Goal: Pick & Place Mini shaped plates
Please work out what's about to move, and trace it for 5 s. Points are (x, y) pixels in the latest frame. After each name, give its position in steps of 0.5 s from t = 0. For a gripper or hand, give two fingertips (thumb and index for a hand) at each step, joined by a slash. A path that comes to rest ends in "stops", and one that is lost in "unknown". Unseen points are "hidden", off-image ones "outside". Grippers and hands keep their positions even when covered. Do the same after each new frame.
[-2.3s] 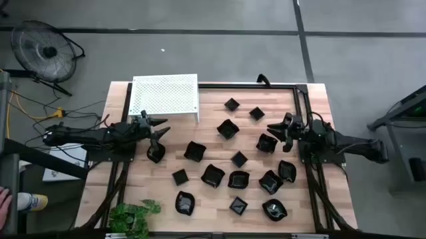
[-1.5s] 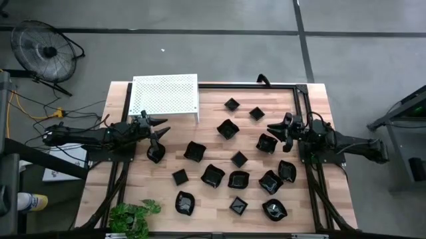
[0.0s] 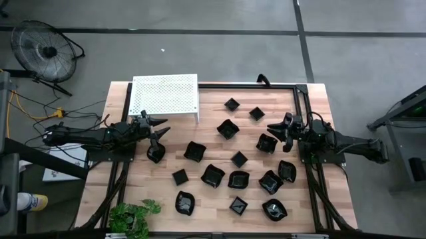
robot's right gripper: (267, 129)/(267, 126) (267, 129)/(267, 126) (267, 129)/(267, 126) (267, 129)/(267, 126) (269, 126)/(269, 123) (269, 124)/(271, 122) (268, 133)/(270, 131) (278, 134)/(281, 133) (280, 138)/(284, 138) (278, 143)/(282, 143) (273, 145)/(283, 146)

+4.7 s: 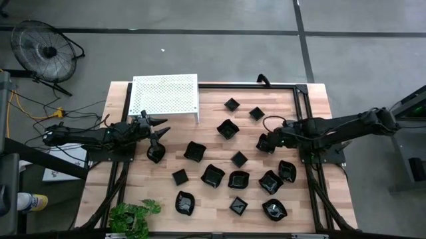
black wavy mini plate: (267, 143) (267, 143) (267, 143) (267, 143) (267, 143) (267, 144) (265, 144) (262, 139) (257, 127) (234, 102) (207, 86)
robot's right gripper: (276, 144)/(282, 145) (272, 145)/(282, 147) (268, 147)/(277, 148) (269, 146)/(278, 148) (271, 146)/(275, 147) (272, 146)/(273, 147) (271, 147)/(272, 147) (268, 140)/(268, 140) (262, 126)/(262, 126) (237, 99)/(237, 99) (211, 84)/(211, 84)

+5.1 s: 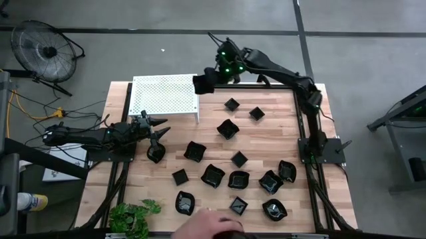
black wavy mini plate: (203, 84) (193, 84) (190, 88) (188, 91) (185, 95) stops
hand on the left: (220, 238)/(243, 229) (209, 237)/(225, 222) (196, 238)/(218, 226) (192, 238)/(215, 229) (190, 238)/(212, 232) (193, 238)/(216, 227) (210, 238)/(230, 237) outside outside outside outside
robot's right gripper: (209, 83)/(209, 83) (197, 84)/(197, 84) (196, 88)/(196, 88) (194, 92)/(194, 92) (192, 94)/(192, 94) (191, 88)/(195, 89) (212, 89)/(217, 87) (231, 98)/(235, 94) (232, 113)/(235, 109) (235, 120)/(239, 116) (235, 123)/(239, 119)

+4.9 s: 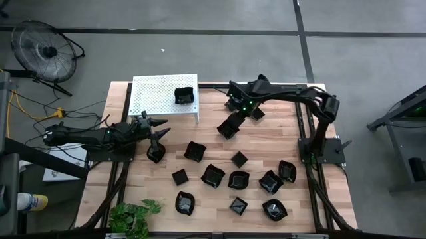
black wavy mini plate: (228, 129) (228, 129) (228, 129) (228, 129) (229, 127) (227, 121) (216, 101) (202, 88) (194, 88) (186, 87) (184, 90)
robot's right gripper: (236, 122)/(240, 119) (232, 127)/(237, 122) (232, 127)/(236, 123) (235, 126)/(236, 125) (236, 125)/(236, 125) (236, 119)/(236, 119) (224, 97)/(224, 97) (208, 89)/(208, 89) (196, 84)/(196, 84) (191, 91)/(191, 91) (192, 94)/(192, 94)

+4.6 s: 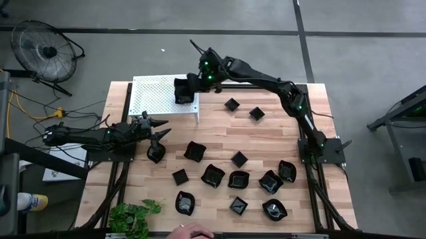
black wavy mini plate: (184, 87) (184, 91) (184, 96) stops
robot's right gripper: (192, 92)/(192, 92) (192, 94)/(192, 94) (192, 94)/(193, 94) (193, 90)/(195, 90) (213, 100)/(215, 98) (215, 119)/(216, 116) (223, 137)/(224, 134) (221, 151)/(222, 148) (258, 167)/(260, 165) (258, 171)/(264, 171) (254, 184)/(263, 182)

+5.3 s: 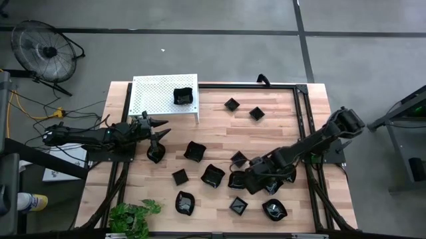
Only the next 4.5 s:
black wavy mini plate: (271, 182) (271, 182) (271, 182) hidden hidden hidden hidden hidden hidden (248, 159)
robot's right gripper: (256, 189)/(263, 185) (259, 189)/(265, 184) (260, 188)/(265, 182) (263, 190)/(266, 185) (265, 192)/(267, 188) (266, 189)/(266, 188) (270, 189)/(270, 189) (265, 190)/(265, 190) (263, 180)/(263, 180) (255, 164)/(255, 164)

